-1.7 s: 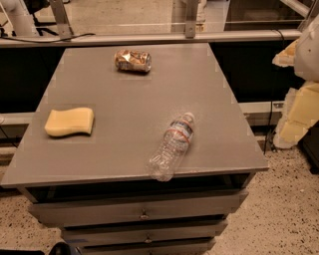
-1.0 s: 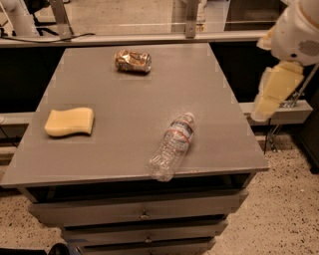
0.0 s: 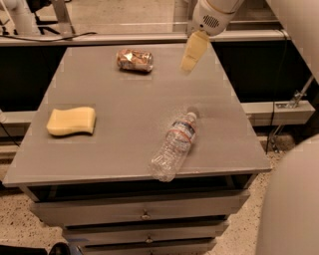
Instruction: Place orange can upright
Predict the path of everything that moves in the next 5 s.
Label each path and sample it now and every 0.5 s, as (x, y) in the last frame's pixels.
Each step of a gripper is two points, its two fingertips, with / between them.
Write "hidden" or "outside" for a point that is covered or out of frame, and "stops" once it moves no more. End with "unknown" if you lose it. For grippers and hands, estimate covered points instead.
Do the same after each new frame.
orange can: (133, 61) (133, 61) (133, 61) (133, 61) (133, 61) (133, 61) (133, 61) (132, 62) (131, 64) (137, 53) (145, 40)
robot gripper: (184, 72)/(189, 40) (156, 69)/(162, 41) (137, 67)/(144, 41) (124, 69)/(131, 44) (117, 72)/(125, 47) (113, 75)/(122, 50) (114, 78)/(123, 52) (118, 77)/(125, 56) (120, 71)/(125, 60) (125, 59)/(129, 47) (132, 44)/(137, 33)

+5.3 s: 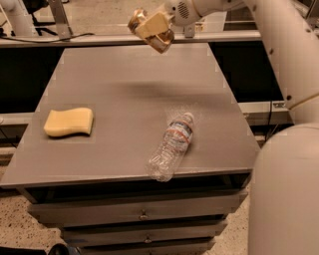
orange can: (151, 31) (164, 32) (171, 34) (175, 39) (174, 50) (166, 59) (167, 67) (170, 76) (173, 85) (175, 86) (177, 86)
robot gripper: (138, 33)/(143, 22) (151, 32)/(156, 21) (159, 33)/(164, 22) (163, 37)/(170, 26) (164, 46)/(173, 36) (157, 58)/(167, 45) (159, 70)/(168, 54) (163, 79)/(172, 63) (166, 89)/(175, 71) (168, 90)/(177, 72) (169, 92)/(178, 73)

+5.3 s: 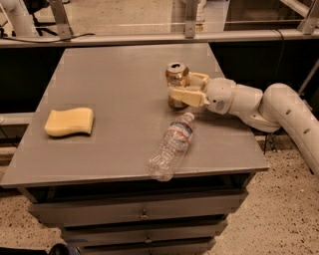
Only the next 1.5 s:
clear plastic water bottle: (172, 147) (170, 148) (166, 145) (162, 141)
robot gripper: (169, 93)/(179, 74) (187, 111)/(204, 75) (209, 116)/(232, 76) (225, 116)/(252, 76)

